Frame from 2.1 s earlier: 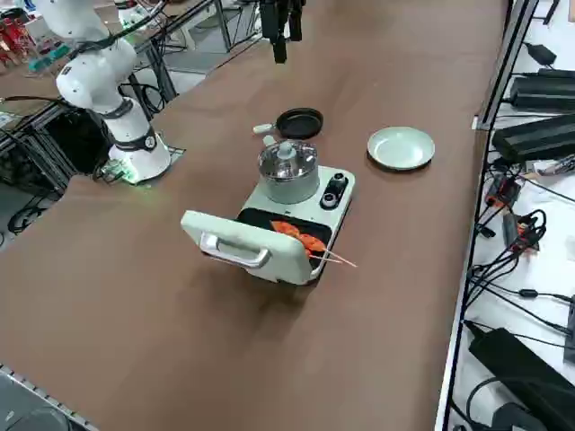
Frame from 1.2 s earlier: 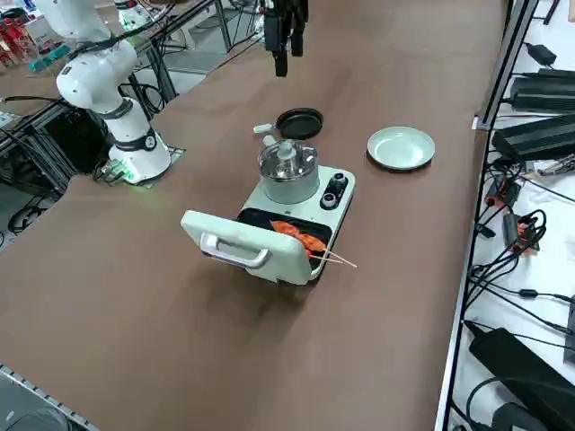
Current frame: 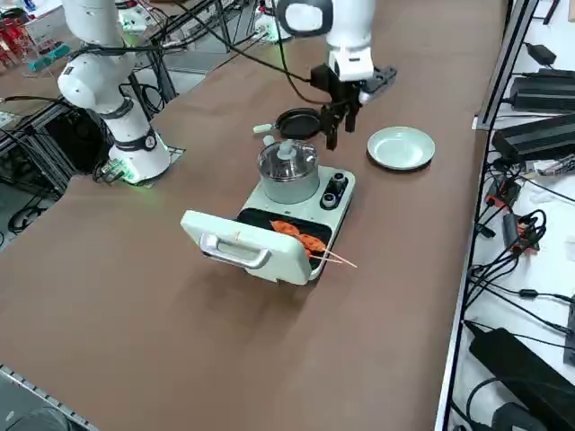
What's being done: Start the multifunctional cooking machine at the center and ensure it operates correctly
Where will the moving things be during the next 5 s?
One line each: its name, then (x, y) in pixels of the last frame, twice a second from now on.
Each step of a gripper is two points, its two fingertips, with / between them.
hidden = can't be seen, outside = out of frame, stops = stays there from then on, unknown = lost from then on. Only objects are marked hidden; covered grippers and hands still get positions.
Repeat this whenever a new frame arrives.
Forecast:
gripper: (331, 148)/(350, 131) (337, 162)/(356, 145) (333, 175)/(352, 159) (333, 177)/(350, 163) (332, 181)/(348, 168) (332, 183)/(347, 170) (332, 183)/(346, 172) (332, 184)/(345, 174) stops

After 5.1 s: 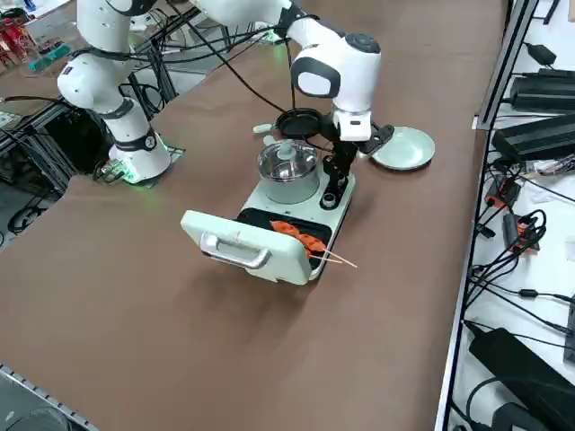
gripper: (335, 183)/(343, 176) (335, 184)/(342, 176) (336, 184)/(341, 175) (337, 185)/(340, 175) (339, 185)/(339, 175) (340, 185)/(338, 175) (340, 185)/(338, 174) (348, 170)/(345, 149) (353, 150)/(354, 130) (339, 113)/(349, 93) (322, 79)/(334, 59)

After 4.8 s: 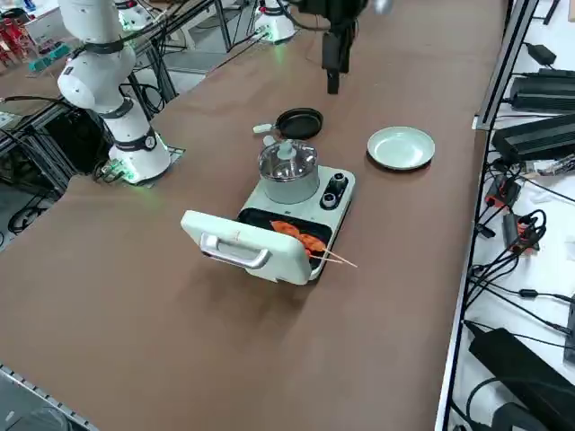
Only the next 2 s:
gripper: (332, 94)/(343, 74) (305, 68)/(318, 47) (286, 58)/(300, 37) stops

